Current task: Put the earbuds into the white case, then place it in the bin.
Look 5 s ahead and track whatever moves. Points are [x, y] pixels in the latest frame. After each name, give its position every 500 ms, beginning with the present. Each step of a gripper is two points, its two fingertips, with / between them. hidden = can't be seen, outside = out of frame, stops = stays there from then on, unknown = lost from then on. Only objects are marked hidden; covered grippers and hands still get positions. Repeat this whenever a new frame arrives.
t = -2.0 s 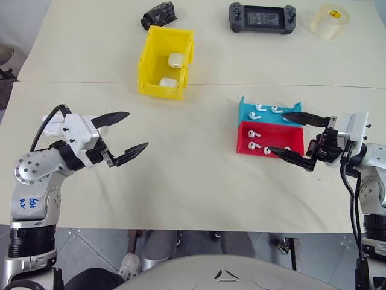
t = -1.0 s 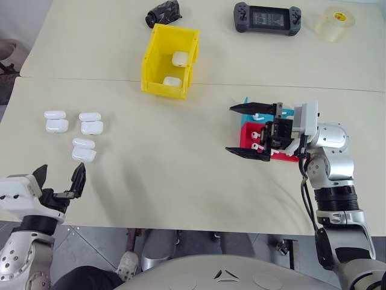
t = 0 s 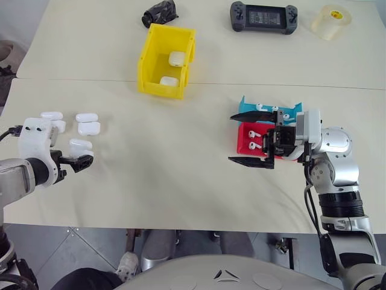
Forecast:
white earbud charging case: [81, 150] [81, 150] [80, 151] [134, 138] [212, 153] [229, 157] [231, 159] [235, 160] [234, 160] [233, 160] [231, 158]
left gripper: [68, 151]/[93, 157] [74, 152]/[100, 156] [70, 151]/[95, 158] [125, 131]/[148, 150] [208, 140]/[222, 169] [230, 141]/[238, 175] [233, 144]/[240, 177] [238, 144]/[244, 178] [237, 144]/[243, 178] [236, 144]/[243, 177] [234, 143]/[241, 176]
right gripper: [230, 118]/[228, 158] [229, 115]/[226, 155] [229, 116]/[225, 156] [259, 111]/[252, 150] [317, 123]/[301, 158] [315, 130]/[302, 161] [305, 137]/[292, 163] [292, 140]/[286, 153] [294, 144]/[289, 156] [296, 146]/[292, 157] [293, 143]/[290, 152]

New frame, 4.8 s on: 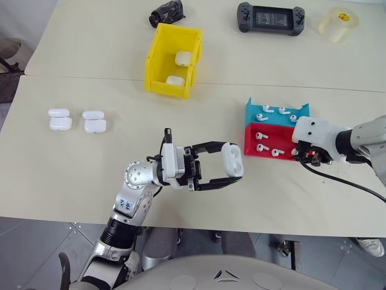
white earbud charging case: [232, 159] [229, 157] [224, 148] [220, 140] [216, 132] [216, 130] [216, 131] [213, 138] [209, 147] [213, 158] [218, 163]
white earbud: [296, 152] [290, 143] [267, 137] [247, 126] [227, 115] [225, 118] [224, 121] [219, 130] [212, 140] [216, 150] [222, 155]
left gripper: [235, 144]/[242, 177] [231, 142]/[239, 175] [226, 133]/[235, 166] [221, 127]/[230, 159] [216, 120]/[226, 152] [217, 119]/[227, 151] [217, 120]/[227, 152] [214, 126]/[224, 159] [210, 135]/[220, 167] [216, 143]/[224, 177] [223, 147]/[229, 182]
right gripper: [296, 147]/[293, 156] [289, 137]/[285, 146] [266, 132]/[262, 141] [247, 119]/[242, 129] [227, 106]/[221, 118] [226, 109]/[220, 120] [225, 113]/[220, 124] [255, 113]/[245, 132] [294, 113]/[277, 140] [305, 107]/[288, 137] [298, 99]/[283, 126]

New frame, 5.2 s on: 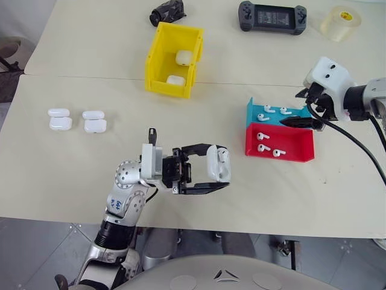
white earbud charging case: [219, 164] [221, 160] [221, 158] [220, 157] [220, 156] [218, 154] [215, 137] [213, 131] [213, 129] stops
white earbud: [223, 155] [226, 152] [225, 150] [224, 149] [224, 147] [221, 146] [218, 130] [217, 123] [217, 122] stops
white earbud: hidden [294, 118] [294, 122] [296, 120] [296, 119] [300, 109] [264, 112] [242, 121] [231, 127] [225, 132] [219, 135]
left gripper: [224, 147]/[230, 183] [226, 144]/[232, 180] [226, 143]/[232, 178] [224, 141]/[231, 176] [224, 141]/[231, 175] [222, 139]/[229, 173] [217, 123]/[226, 157] [217, 118]/[225, 151] [217, 117]/[224, 149] stops
right gripper: [295, 96]/[279, 121] [303, 92]/[289, 117] [293, 104]/[286, 127] [293, 114]/[291, 125] [293, 115]/[292, 123] [297, 103]/[296, 112] [264, 106]/[261, 117] [242, 115]/[237, 125] [231, 119]/[226, 131] [224, 123]/[220, 138] [217, 125]/[213, 149]

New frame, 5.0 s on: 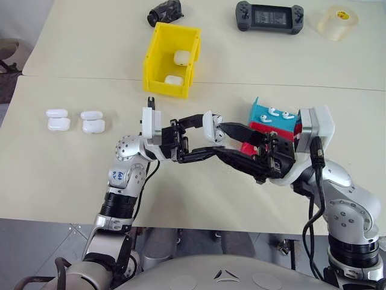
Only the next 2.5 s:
white earbud charging case: [213, 128] [215, 138] [217, 148] [206, 126] [163, 35] [165, 63]
left gripper: [217, 117]/[224, 148] [217, 125]/[222, 155] [217, 134]/[221, 162] [204, 115]/[213, 140] [153, 31]/[176, 45] [173, 57]/[192, 84]
right gripper: [217, 125]/[213, 149] [211, 131]/[209, 145] [206, 136]/[204, 142] [243, 131]/[241, 135] [295, 106]/[272, 132] [286, 103]/[262, 130]

